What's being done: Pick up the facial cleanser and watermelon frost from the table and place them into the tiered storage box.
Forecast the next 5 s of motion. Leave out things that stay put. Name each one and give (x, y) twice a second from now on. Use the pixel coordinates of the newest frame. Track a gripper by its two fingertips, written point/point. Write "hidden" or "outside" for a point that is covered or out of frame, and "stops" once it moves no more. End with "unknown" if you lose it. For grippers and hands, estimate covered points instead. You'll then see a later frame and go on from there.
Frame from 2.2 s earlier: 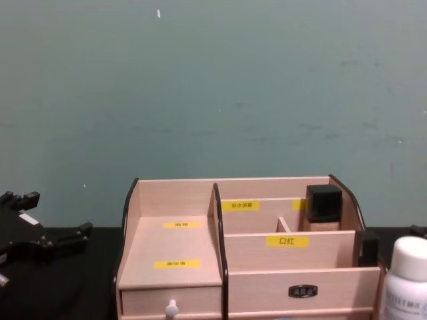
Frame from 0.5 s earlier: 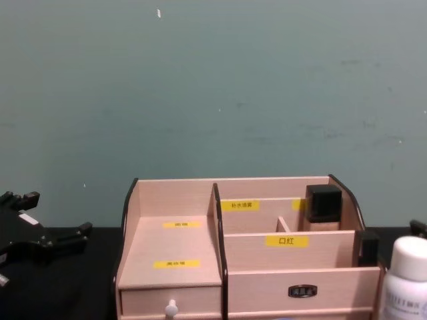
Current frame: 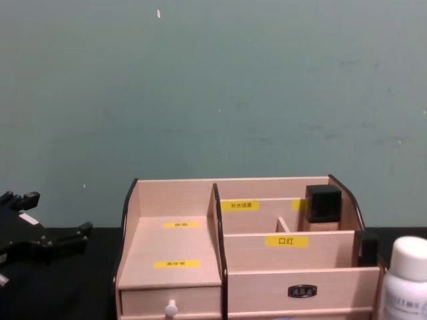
white spray bottle: (405, 318) (405, 318) (405, 318) (405, 318) (405, 318) (405, 318) (405, 318) (405, 318) (406, 317) (395, 302) (352, 234)
robot's right gripper: outside outside outside outside (411, 314)/outside (392, 302)/outside (377, 302)/(419, 269) (377, 301)/(418, 270) (384, 295)/(410, 276) (381, 289)/(406, 270) (330, 222)/(354, 202)

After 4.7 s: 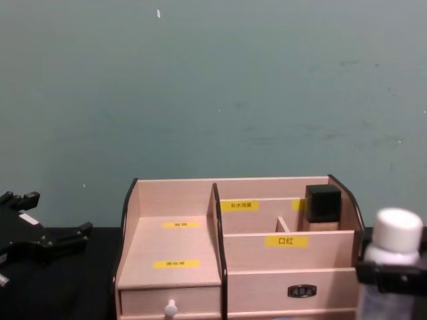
white spray bottle: (388, 292) (329, 196) (289, 169) (281, 163) (269, 162) (262, 166) (261, 175) (260, 191) (257, 202) (253, 206) (250, 209)
robot's right gripper: (367, 275)/(392, 255) (307, 183)/(332, 165) (266, 152)/(292, 137) (260, 145)/(285, 132) (247, 142)/(272, 129) (241, 150)/(265, 138) (241, 157)/(265, 144) (241, 173)/(265, 161) (241, 187)/(264, 174) (235, 189)/(271, 169) (245, 155)/(285, 134)

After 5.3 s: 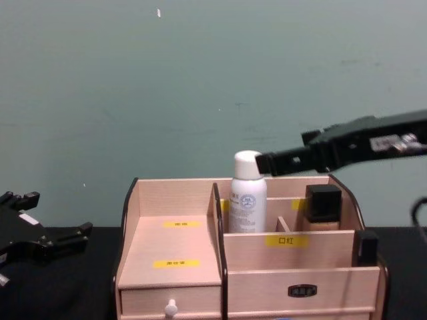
robot's right gripper: (263, 165)/(307, 141) (282, 252)/(334, 219) outside/(357, 284) outside outside outside outside outside outside outside outside

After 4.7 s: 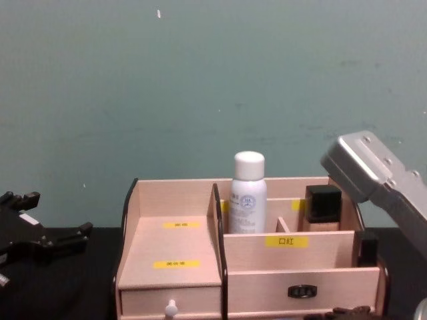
clear cream jar with blue lid: (283, 319) (283, 319) (283, 319) (280, 319) (243, 292) (188, 238) (178, 220) (177, 221) (175, 230) (177, 238) (176, 239)
robot's right gripper: outside outside outside outside (232, 296)/(271, 269) (160, 219)/(201, 197) (156, 209)/(195, 189) (157, 210)/(195, 191) (154, 221)/(191, 201) (157, 229)/(194, 209) (155, 215)/(207, 188)

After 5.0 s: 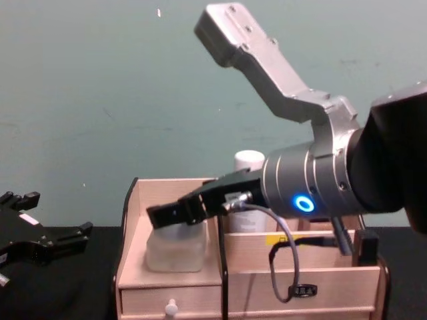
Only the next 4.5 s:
robot's right gripper: (155, 215)/(207, 188) (167, 161)/(222, 134) (253, 95)/(315, 66) (360, 122)/outside (368, 188)/outside (368, 201)/outside stops

